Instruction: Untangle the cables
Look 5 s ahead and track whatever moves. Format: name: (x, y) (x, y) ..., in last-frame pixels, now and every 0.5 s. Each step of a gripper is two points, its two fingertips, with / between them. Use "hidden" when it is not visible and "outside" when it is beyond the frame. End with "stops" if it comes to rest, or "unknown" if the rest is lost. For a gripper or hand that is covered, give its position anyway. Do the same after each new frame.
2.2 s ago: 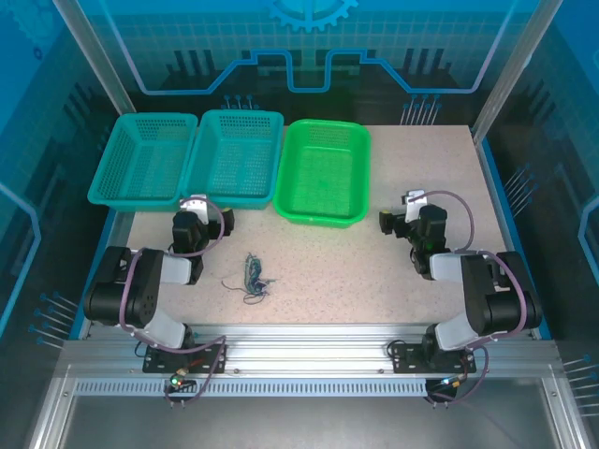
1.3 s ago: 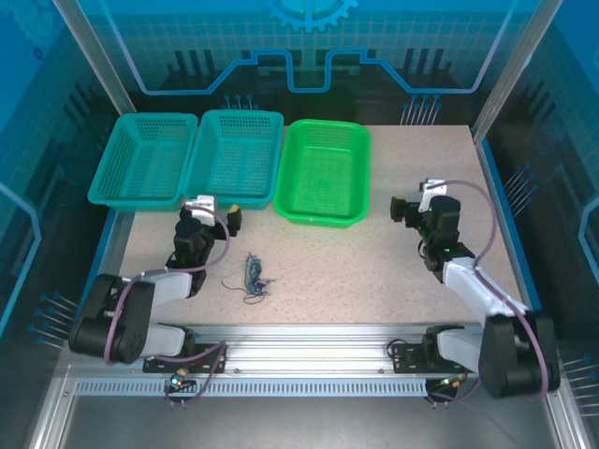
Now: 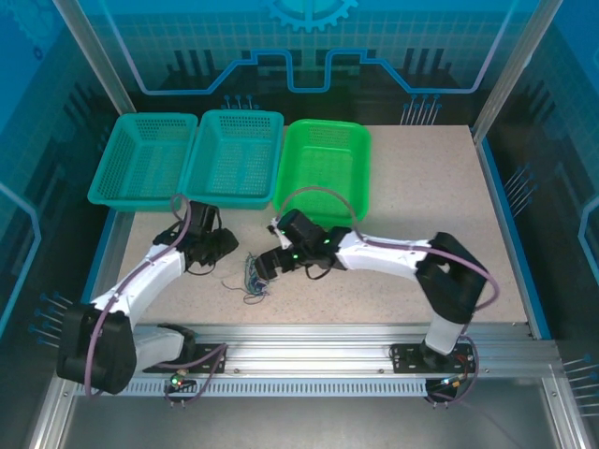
tangled bundle of thin cables: (254, 280) (279, 275) (311, 265) (333, 259) (319, 260) (312, 253) (324, 243) (340, 233) (350, 227) (351, 228) (358, 231)
thin white cable: (254, 278) (278, 271) (305, 260) (326, 253) (315, 254) (309, 247) (321, 237) (336, 226) (344, 220) (344, 221) (349, 224)
thin green cable: (255, 276) (280, 271) (311, 262) (333, 256) (318, 257) (312, 250) (324, 239) (338, 227) (348, 221) (349, 222) (356, 225)
robot's left gripper: (221, 252)/(232, 244) (205, 251)/(224, 236) (269, 232)/(287, 248) (304, 230)/(314, 252) (310, 232)/(311, 233) (304, 220)/(304, 221) (244, 193)/(245, 194) (256, 214)/(268, 220) (302, 216)/(314, 241) (328, 222)/(333, 238) (323, 218)/(323, 218)
robot's right gripper: (261, 268)/(288, 255) (253, 269)/(261, 264) (305, 228)/(305, 228) (318, 237)/(318, 236) (304, 254)/(318, 244) (293, 247)/(309, 239) (310, 245)/(318, 243) (338, 231)/(345, 228) (337, 228)/(343, 224) (332, 228)/(337, 224) (344, 222)/(350, 219)

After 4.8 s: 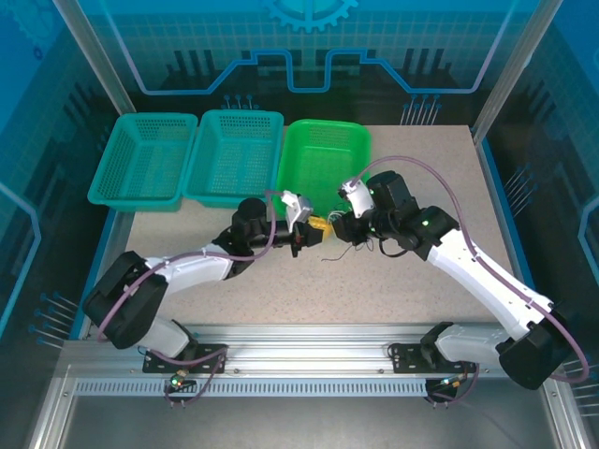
tangled bundle of thin cables: (352, 229) (367, 233) (361, 242) (355, 239) (355, 239) (347, 245) (339, 252) (345, 259) (304, 245) (303, 262) (303, 266)
thin white cable: (343, 222) (358, 227) (356, 235) (346, 231) (344, 227) (336, 233) (324, 235) (297, 230) (286, 232) (291, 255) (292, 260)
thin green cable: (350, 224) (366, 228) (361, 239) (355, 236) (355, 235) (347, 241) (338, 245) (345, 257) (304, 244) (303, 259) (303, 263)
robot's left gripper: (331, 228)/(332, 228) (305, 205)/(305, 205) (310, 209)/(317, 221) (326, 225)/(333, 242) (333, 228)/(333, 229) (320, 220)/(320, 220) (301, 219)/(301, 220) (253, 192)/(253, 192) (284, 226)/(284, 226) (285, 261)/(285, 261) (275, 256)/(275, 256)
robot's right gripper: (335, 225)/(341, 221) (359, 230)/(367, 228) (352, 237)/(356, 236) (340, 235)/(344, 233) (339, 233)/(343, 231) (336, 240)/(343, 237) (330, 257)/(334, 255) (342, 273)/(345, 272) (327, 254)/(344, 248) (323, 265)/(341, 259) (296, 261)/(312, 255)

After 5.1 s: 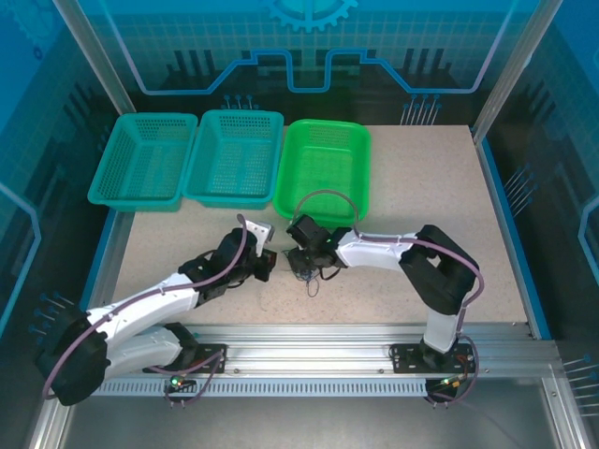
tangled bundle of thin cables: (303, 267) (314, 258) (365, 254) (388, 262) (377, 261) (377, 261) (374, 259) (368, 258) (351, 259) (339, 256) (338, 252)
thin white cable: (292, 260) (280, 251) (277, 243) (241, 233) (219, 176) (184, 126) (147, 156) (153, 182) stops
thin green cable: (303, 263) (317, 255) (370, 253) (390, 259) (378, 256) (377, 256) (374, 254) (368, 253) (350, 255) (338, 252) (337, 248)
robot's left gripper: (273, 254)/(274, 255) (227, 240)/(228, 240) (215, 240)/(215, 240) (226, 235)/(227, 235) (194, 132)/(195, 131) (127, 76)/(128, 75) (125, 130)/(129, 128) (129, 129)/(146, 118) (305, 191)/(318, 202) (306, 232)/(316, 238) (307, 235)/(312, 234)
robot's right gripper: (296, 261)/(307, 257) (330, 250)/(331, 250) (421, 253)/(421, 254) (407, 264)/(408, 265) (396, 245)/(397, 245) (396, 245)/(396, 246) (392, 244)/(393, 244) (385, 241)/(386, 241) (363, 241)/(363, 241) (352, 234)/(353, 234) (349, 229)/(350, 229)

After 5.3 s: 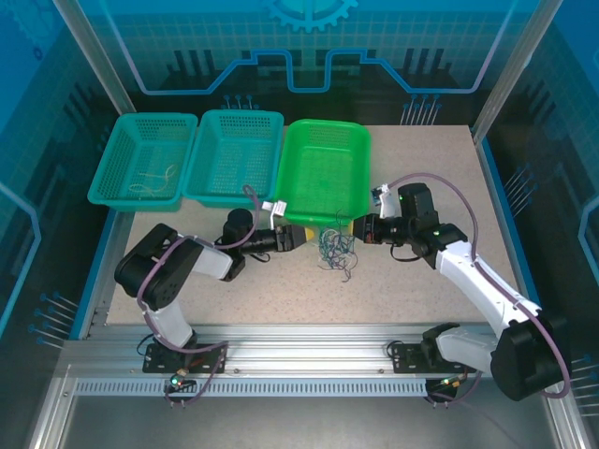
tangled bundle of thin cables: (337, 249) (336, 242) (337, 242) (339, 254) (342, 265) (345, 270) (361, 259) (382, 250) (372, 226) (370, 225) (383, 225)
thin green cable: (336, 246) (336, 239) (337, 239) (339, 248) (342, 257) (347, 260) (366, 250) (387, 242) (376, 217) (374, 217) (390, 218)
robot's left gripper: (308, 236)/(313, 235) (315, 237)/(317, 236) (314, 231)/(314, 231) (291, 207)/(292, 207) (305, 226)/(305, 226) (303, 228)/(303, 229) (248, 214)/(248, 214) (263, 227)/(273, 230) (306, 235)/(318, 251) (347, 240)/(357, 253) (344, 231)/(345, 231)
robot's right gripper: (350, 227)/(351, 227) (350, 220)/(350, 220) (352, 219)/(353, 219) (380, 242)/(381, 243) (360, 245)/(370, 246) (333, 255)/(347, 257) (392, 254)/(393, 255) (399, 245)/(399, 245) (385, 217)/(385, 217) (380, 218)/(380, 218) (403, 221)/(403, 221)

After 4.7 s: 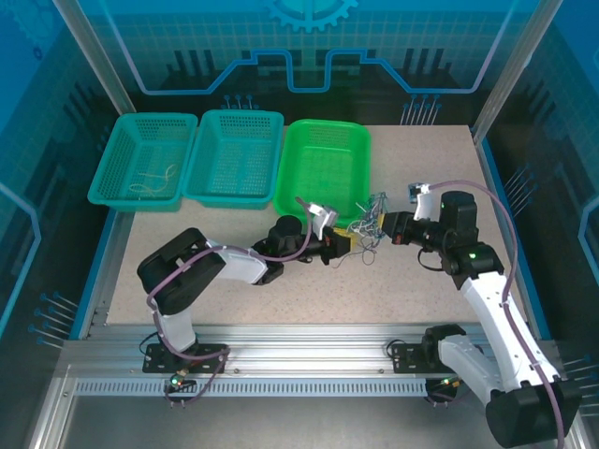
tangled bundle of thin cables: (370, 224) (388, 233) (385, 264) (369, 269) (387, 267) (405, 265) (404, 258) (390, 246) (376, 234) (385, 249) (395, 262)
thin green cable: (373, 217) (395, 225) (388, 257) (373, 264) (391, 262) (408, 261) (407, 253) (394, 241) (380, 230) (390, 245) (401, 260)
robot's left gripper: (354, 237)/(356, 240) (328, 221)/(328, 221) (330, 240)/(331, 240) (332, 246)/(332, 246) (321, 242)/(322, 243) (262, 224)/(263, 224) (313, 238)/(319, 244) (350, 236)/(358, 247) (352, 240)/(352, 241) (339, 226)/(339, 227) (373, 232)/(383, 251)
robot's right gripper: (380, 218)/(380, 218) (430, 239)/(430, 239) (410, 257)/(419, 265) (363, 247)/(383, 250) (373, 255)/(376, 255) (442, 261)/(442, 261) (395, 236)/(396, 236) (382, 230)/(382, 230) (391, 228)/(391, 228) (414, 265)/(418, 269) (407, 239)/(423, 247)

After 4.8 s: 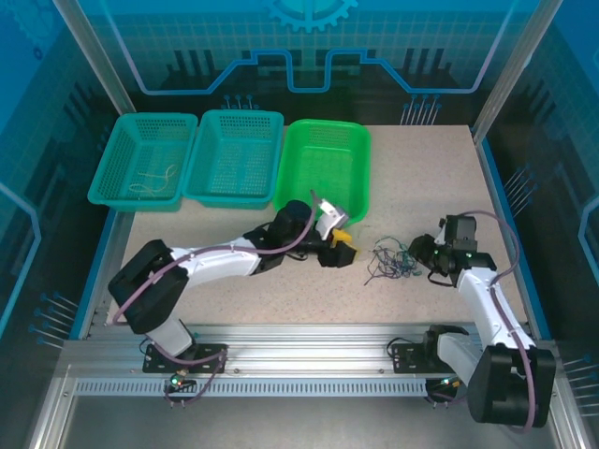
tangled bundle of thin cables: (393, 262) (397, 263) (393, 255) (347, 252) (301, 248) (320, 270) (324, 274) (329, 261) (333, 246) (360, 251) (355, 263)
thin green cable: (400, 259) (402, 261) (399, 256) (416, 251) (432, 246) (397, 255) (389, 257) (389, 257) (389, 257) (389, 257) (378, 262)
robot's left gripper: (351, 240)/(359, 252) (380, 243)/(392, 262) (384, 253)/(384, 254) (356, 239)/(356, 239) (312, 231)/(312, 231) (328, 255)/(328, 255) (334, 257)/(334, 257) (334, 256)/(334, 257) (301, 248)/(301, 249) (272, 234)/(272, 235) (281, 250)/(291, 255)
robot's right gripper: (413, 248)/(422, 254) (399, 246)/(412, 251) (405, 247)/(405, 248) (434, 242)/(434, 242) (465, 254)/(465, 255) (421, 234)/(444, 249) (341, 267)/(358, 263) (328, 269)/(334, 267) (350, 251)/(351, 251) (414, 263)/(414, 264) (375, 242)/(391, 245)

